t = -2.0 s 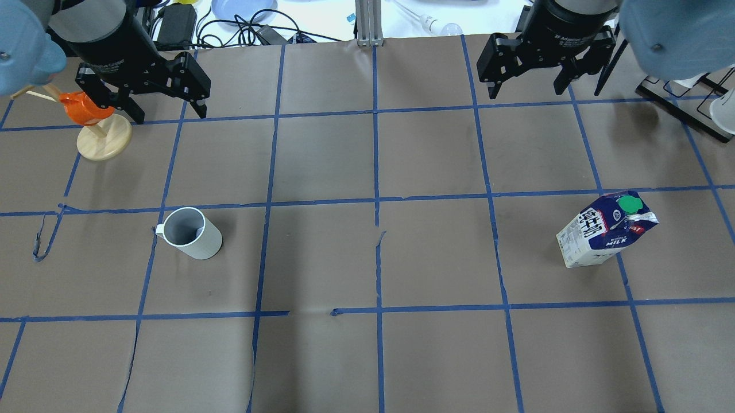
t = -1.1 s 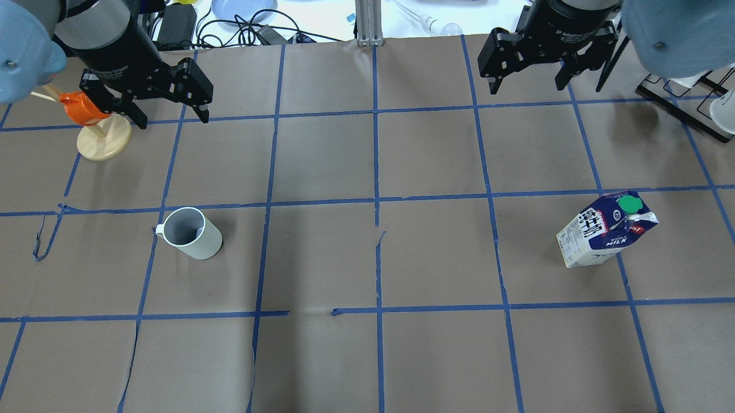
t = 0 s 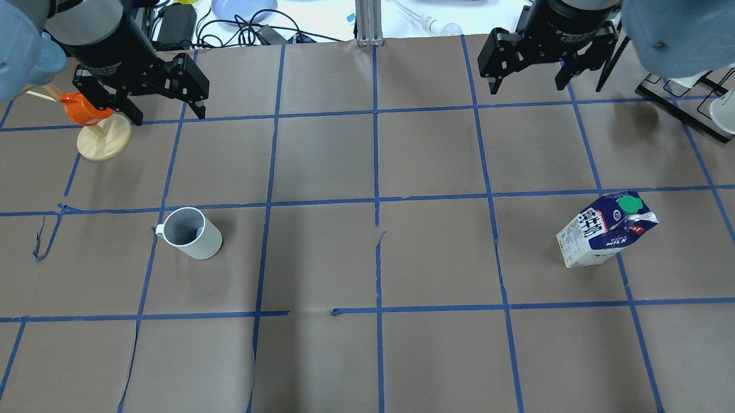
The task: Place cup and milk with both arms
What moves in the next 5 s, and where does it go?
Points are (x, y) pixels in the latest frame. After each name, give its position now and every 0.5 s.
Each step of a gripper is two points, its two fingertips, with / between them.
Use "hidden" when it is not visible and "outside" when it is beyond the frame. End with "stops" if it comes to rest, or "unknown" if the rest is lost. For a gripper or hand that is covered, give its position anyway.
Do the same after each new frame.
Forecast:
robot's left gripper: (143, 121)/(200, 115) (143, 123)/(200, 117) (144, 128)/(201, 121) (143, 129)/(200, 123) (112, 145)/(170, 138) (100, 175)/(155, 166) (124, 213)/(172, 198) (138, 238)/(184, 223) (146, 245)/(191, 230) (155, 250)/(192, 236) (175, 247)/(182, 244)
robot's right gripper: (494, 88)/(555, 85) (494, 88)/(555, 85) (494, 87)/(555, 84) (494, 87)/(555, 84) (494, 87)/(555, 84) (494, 88)/(556, 85) (494, 89)/(555, 86) (494, 98)/(555, 95) (494, 114)/(555, 112) (494, 104)/(554, 103) (494, 101)/(554, 99)

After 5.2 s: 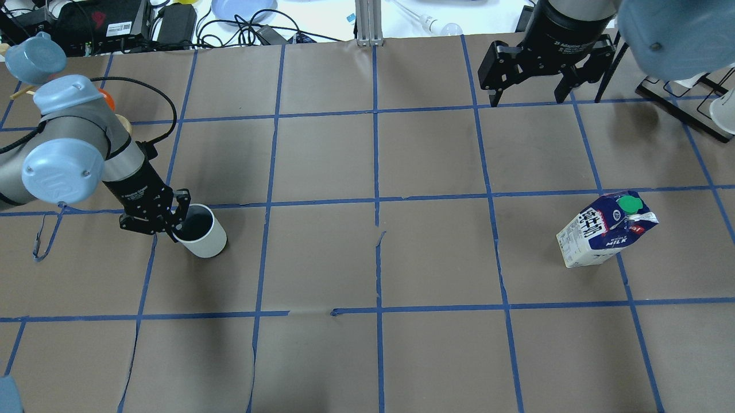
white mug: (197, 231) (200, 182) (225, 150) (297, 125) (346, 138) (368, 157) (370, 165) stops
blue and white milk carton: (605, 229) (605, 229) (605, 229) (605, 229) (605, 229) (605, 229) (605, 229) (605, 229) (608, 227) (601, 206) (546, 174)
robot's left gripper: (178, 241)/(180, 239) (179, 194)/(181, 193) (214, 155)/(216, 153) (286, 136)/(288, 135) (339, 150)/(341, 148) (362, 169)/(363, 167) (361, 177)/(366, 171) (337, 166)/(363, 136) (254, 123)/(293, 98) (172, 96)/(220, 76) (149, 98)/(201, 83)
robot's right gripper: (494, 101)/(555, 99) (500, 101)/(560, 98) (518, 100)/(579, 97) (563, 109)/(622, 103) (597, 151)/(648, 143) (597, 187)/(644, 181) (601, 204)/(646, 197) (602, 217)/(641, 209) (612, 218)/(632, 213) (606, 187)/(626, 185) (533, 127)/(553, 126)

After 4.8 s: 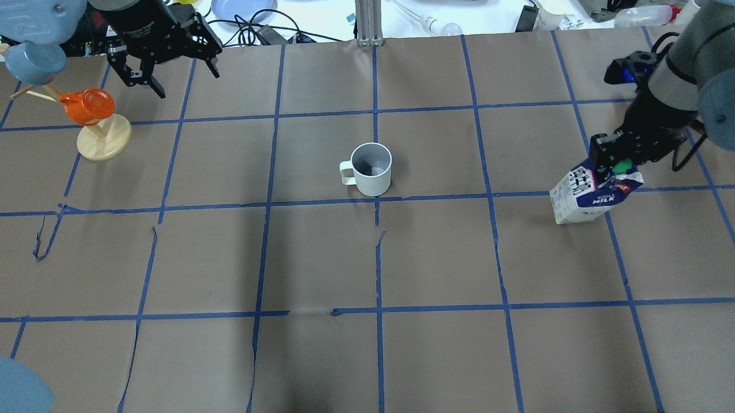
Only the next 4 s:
blue and white milk carton: (594, 190) (492, 154) (431, 149) (418, 152) stops
robot's left gripper: (155, 94)/(206, 77) (147, 100)/(199, 89) (147, 114)/(199, 105) (145, 119)/(197, 111) (147, 121)/(199, 113) (149, 119)/(203, 111) (154, 127)/(209, 120) stops
robot's right gripper: (574, 153)/(595, 151) (482, 116)/(502, 115) (424, 134)/(443, 135) (411, 138)/(429, 139) (405, 134)/(440, 135) (433, 96)/(486, 96) (526, 93)/(592, 87) (539, 101)/(608, 95) (532, 86)/(599, 82)

